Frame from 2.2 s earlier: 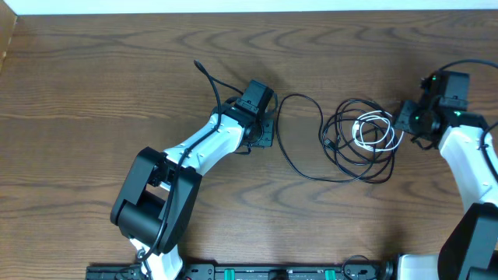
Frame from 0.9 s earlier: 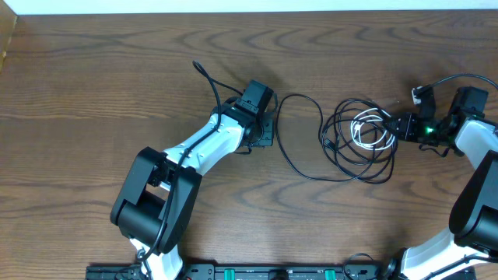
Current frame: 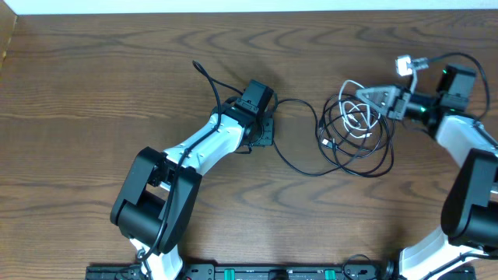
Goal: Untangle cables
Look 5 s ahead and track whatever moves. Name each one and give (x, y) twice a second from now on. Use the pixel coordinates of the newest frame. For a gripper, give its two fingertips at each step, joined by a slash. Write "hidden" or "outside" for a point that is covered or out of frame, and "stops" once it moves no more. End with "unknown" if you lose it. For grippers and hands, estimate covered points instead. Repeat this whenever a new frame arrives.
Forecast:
white cable: (357, 112) (336, 89) (322, 80) (321, 70) (311, 44) (297, 40) (295, 63) (291, 63) (284, 66) (262, 63) (233, 58)
black cable: (344, 138) (332, 129) (319, 124) (317, 117) (309, 93) (299, 91) (298, 123) (298, 121) (293, 124) (274, 119) (243, 122)
robot's left gripper: (260, 136)/(262, 136) (265, 135)/(266, 135) (265, 123)/(266, 123) (264, 97)/(265, 97) (267, 98)/(269, 98) (267, 98)/(269, 98) (263, 84)/(265, 84) (284, 84)/(285, 84) (265, 64)/(267, 65) (226, 55)/(228, 56) (139, 60)/(141, 59)
robot's right gripper: (355, 90)/(355, 90) (338, 61)/(338, 61) (342, 50)/(342, 50) (338, 36)/(338, 36) outside outside outside outside outside (296, 7)/(296, 7) (294, 11)/(294, 11)

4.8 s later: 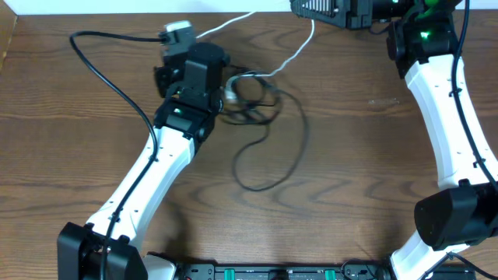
white cable: (241, 56) (216, 62) (239, 73) (143, 92) (141, 90) (171, 92) (182, 89) (190, 100) (200, 102) stops
black cable: (257, 115) (217, 137) (232, 134) (179, 140) (162, 134) (160, 132) (160, 132) (160, 132) (160, 132) (172, 139) (173, 140)
robot's left gripper: (163, 54)/(164, 53) (128, 64)/(129, 63) (192, 76)/(194, 76) (101, 77)/(102, 77) (126, 70)/(127, 70) (176, 62)/(178, 62) (210, 57)/(211, 57) (214, 58)/(215, 58) (164, 83)/(166, 83) (128, 96)/(130, 95) (131, 96)/(133, 95)
robot's right gripper: (295, 10)/(295, 10) (294, 10)/(294, 10) (297, 10)/(297, 10) (301, 11)/(301, 11) (302, 12)/(302, 12) (294, 35)/(294, 34) (278, 66)/(284, 59) (248, 89)/(263, 79) (232, 94)/(252, 93) (223, 99)/(242, 106) (205, 115)/(229, 123)

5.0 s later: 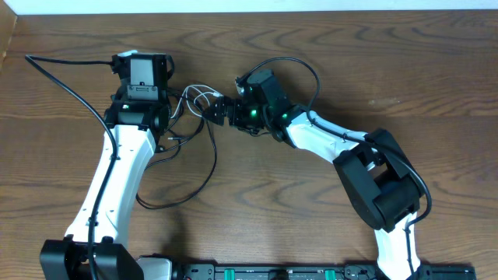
white cable: (199, 103) (199, 103) (198, 103) (198, 102) (200, 100) (206, 88) (249, 72) (302, 56) (354, 39) (362, 53) (370, 67)
black cable: (173, 140) (173, 140) (173, 140) (173, 140) (173, 140) (173, 140) (184, 133) (198, 125) (212, 117) (222, 115) (232, 113)
robot's left gripper: (132, 96)/(134, 95) (135, 96)/(137, 95) (135, 96)/(137, 95) (141, 98)/(143, 98) (144, 99)/(146, 99) (144, 99)/(146, 99) (150, 100)/(151, 100) (156, 100)/(157, 100) (157, 104)/(159, 103) (163, 104)/(164, 103) (171, 93)/(173, 92)
robot's right gripper: (205, 114)/(228, 123) (205, 102)/(225, 118) (201, 100)/(213, 119) (197, 102)/(206, 119) (209, 110)/(209, 110) (220, 92)/(220, 92) (259, 41)/(259, 41) (337, 12)/(337, 12) (408, 21)/(408, 21) (443, 48)/(443, 48) (436, 84)/(436, 84)

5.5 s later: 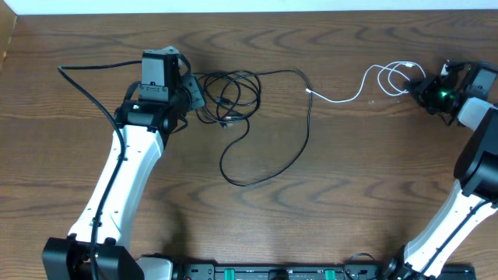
white cable: (377, 81) (429, 87) (429, 89) (426, 102) (463, 120) (487, 137) (489, 148) (482, 154) (475, 161) stops
black cable: (243, 111) (258, 111) (274, 112) (280, 113) stops
robot's right gripper: (408, 86)/(408, 86) outside outside (457, 82)/(457, 82) outside outside outside (496, 117)/outside (421, 109)/(454, 127) (397, 132)/(432, 146) (401, 154)/(437, 169)

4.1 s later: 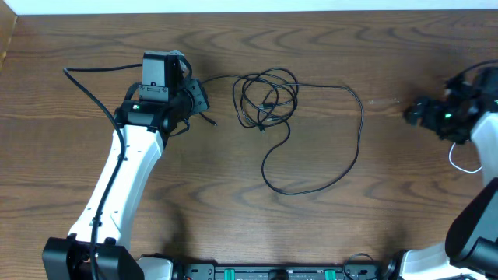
white cable: (473, 162) (473, 162) hidden hidden (473, 159) (480, 170) (477, 171) stops
robot's right gripper: (406, 112)/(439, 127) (399, 136)/(434, 150) (405, 159)/(441, 174) (433, 158)/(467, 177) (481, 162)/outside (477, 151)/outside (434, 137)/(463, 160) (454, 137)/(490, 160) (414, 105)/(449, 118) (348, 90)/(383, 88) (329, 102)/(345, 99)

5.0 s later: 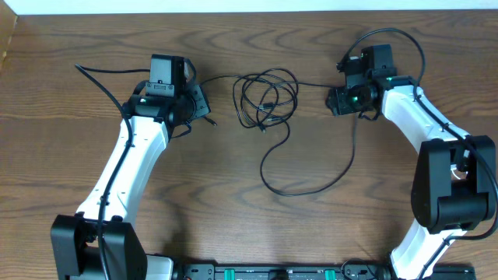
black cable: (279, 113) (279, 93) (278, 73) (278, 66) (277, 80) (291, 84) (303, 89) (313, 96) (317, 100) stops
robot's right gripper: (329, 102)/(345, 99) (326, 87)/(326, 87) (310, 12)/(310, 12) outside outside outside outside (483, 50)/outside (416, 36)/(453, 45) (319, 61)/(348, 66) (292, 86)/(318, 91)

